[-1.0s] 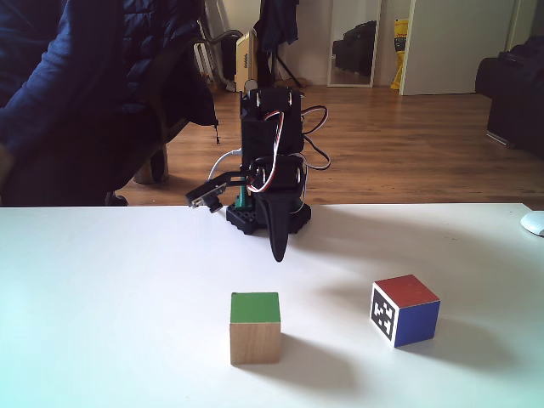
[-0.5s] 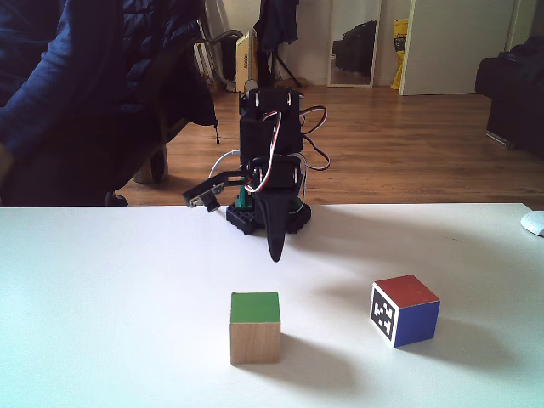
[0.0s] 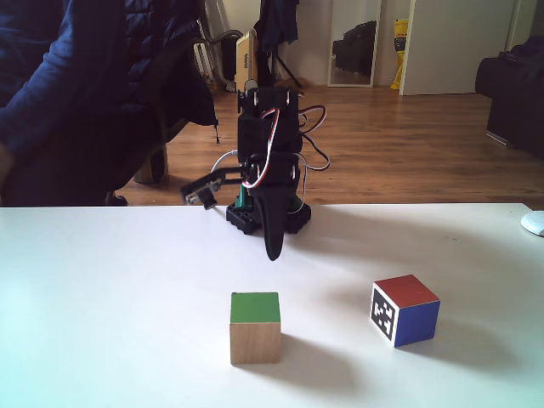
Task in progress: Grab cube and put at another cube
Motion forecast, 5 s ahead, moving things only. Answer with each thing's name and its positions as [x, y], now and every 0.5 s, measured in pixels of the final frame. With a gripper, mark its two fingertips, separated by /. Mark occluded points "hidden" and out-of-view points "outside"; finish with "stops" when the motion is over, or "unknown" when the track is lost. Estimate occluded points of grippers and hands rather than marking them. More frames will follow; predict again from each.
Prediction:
wooden cube with green top: [255, 328] [255, 328] [255, 328] [255, 328] [255, 328] [257, 326] [287, 290] [318, 255] [363, 228] [402, 227] [417, 248]
gripper: [273, 264]/[274, 263] [277, 230]/[283, 227] [276, 249]/[284, 268] [269, 280]/[272, 313] [256, 307]/[257, 350] [262, 326]/[263, 373] [262, 333]/[261, 364] [298, 287]/[303, 310] [364, 230]/[381, 246] [400, 230]/[422, 249] [410, 253]/[432, 277]

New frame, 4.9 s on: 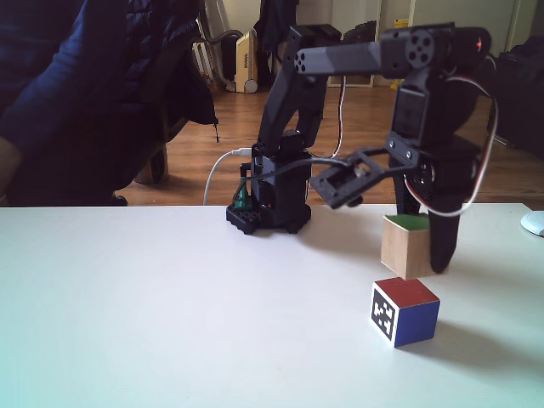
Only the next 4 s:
wooden cube with green top: [416, 246] [417, 258] [418, 271] stops
gripper: [410, 247]/[433, 270] [406, 266]/[426, 293] [413, 264]/[448, 305] [419, 256]/[461, 300] [391, 160]/[429, 156] [314, 185]/[316, 174] [279, 240]/[279, 240] [273, 267]/[273, 267] [273, 266]/[273, 266]

